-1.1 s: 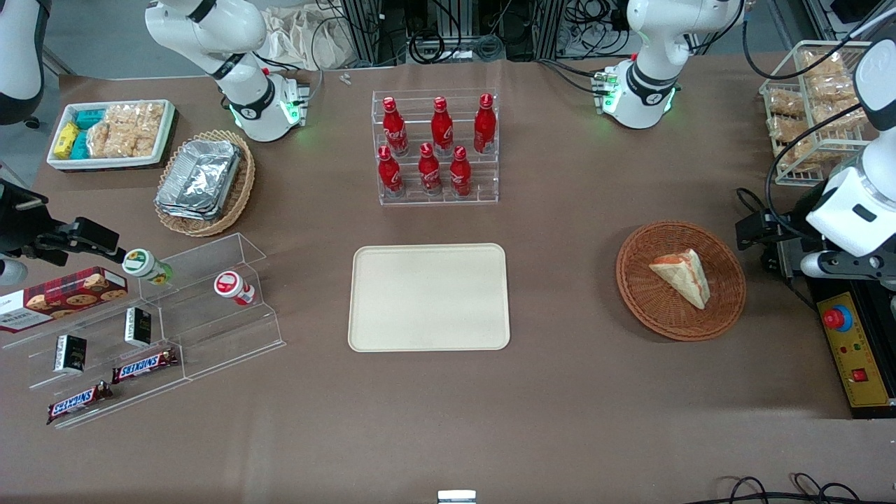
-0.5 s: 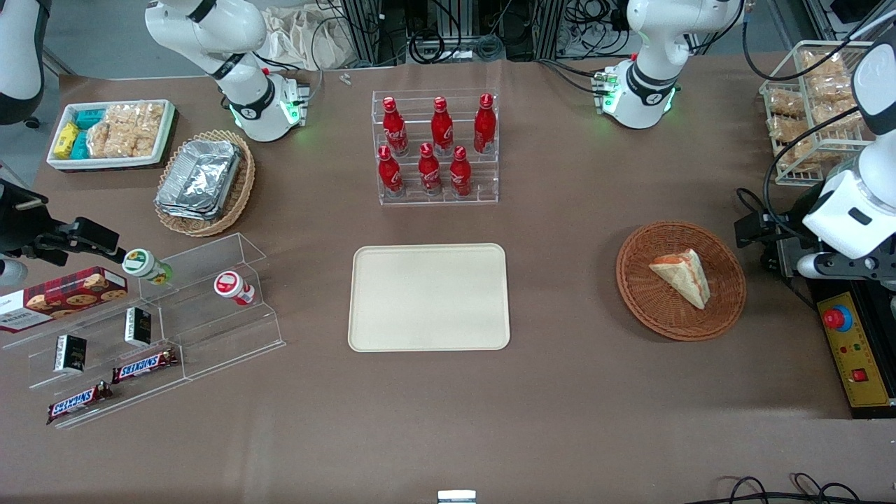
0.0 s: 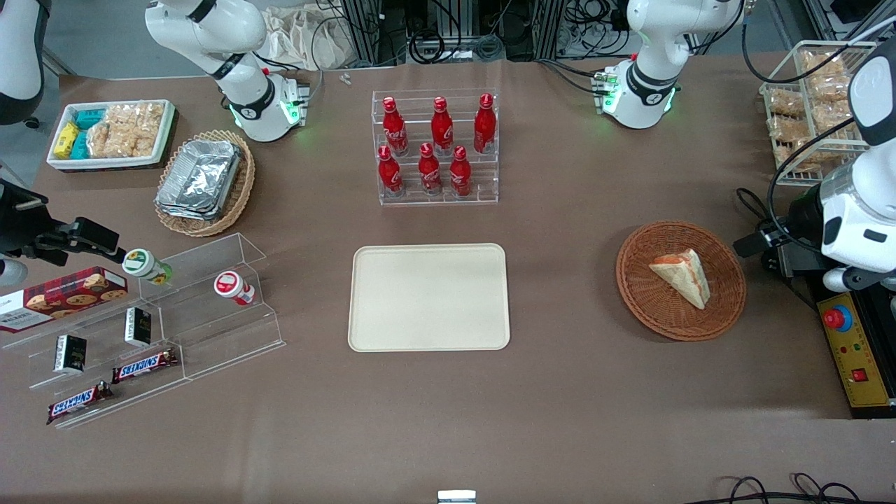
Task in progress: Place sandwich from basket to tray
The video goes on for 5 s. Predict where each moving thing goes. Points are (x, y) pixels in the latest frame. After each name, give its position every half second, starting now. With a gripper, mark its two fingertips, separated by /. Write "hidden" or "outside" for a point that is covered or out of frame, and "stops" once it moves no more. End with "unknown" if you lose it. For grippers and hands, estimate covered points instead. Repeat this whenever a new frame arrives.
wrapped triangular sandwich: (683, 276) (683, 276) (683, 276) (683, 276) (683, 276) (683, 276) (682, 277) (693, 280) (725, 270) (747, 251) (677, 249)
gripper: (739, 253)/(785, 231) (722, 269)/(758, 239) (694, 277)/(723, 248) (682, 276)/(706, 249) (675, 280)/(698, 253) (669, 284)/(691, 259) (674, 279)/(683, 268) (683, 282)/(689, 274) (723, 267)/(728, 260) (753, 243)/(761, 236) (665, 226)/(674, 223)

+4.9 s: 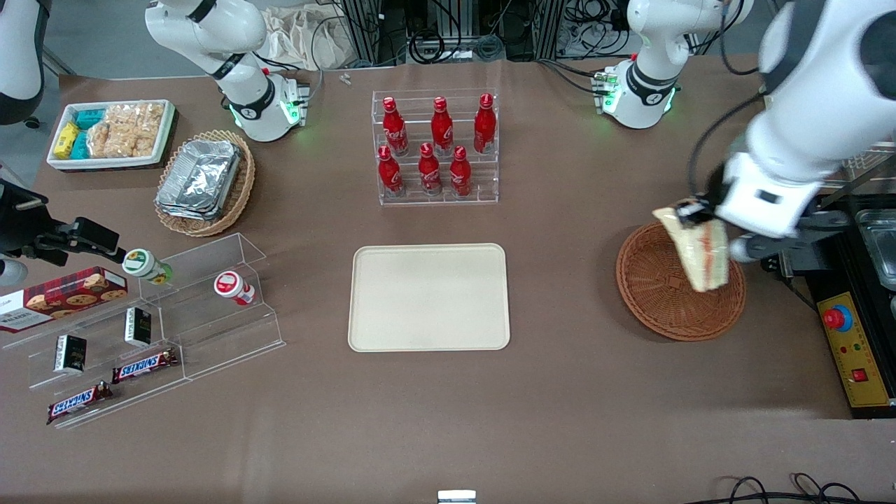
wrapped triangular sandwich: (697, 248) (559, 255) (502, 286) (489, 297) (489, 298) (489, 298) hidden (489, 298) stops
gripper: (687, 229)/(696, 226) (553, 228)/(561, 228) (496, 271)/(503, 270) (487, 285)/(494, 284) (481, 288)/(494, 287) (471, 292)/(509, 290) (476, 301)/(515, 297) (535, 297)/(581, 285) (618, 288)/(670, 278) (722, 269)/(781, 270) (754, 261)/(812, 267)

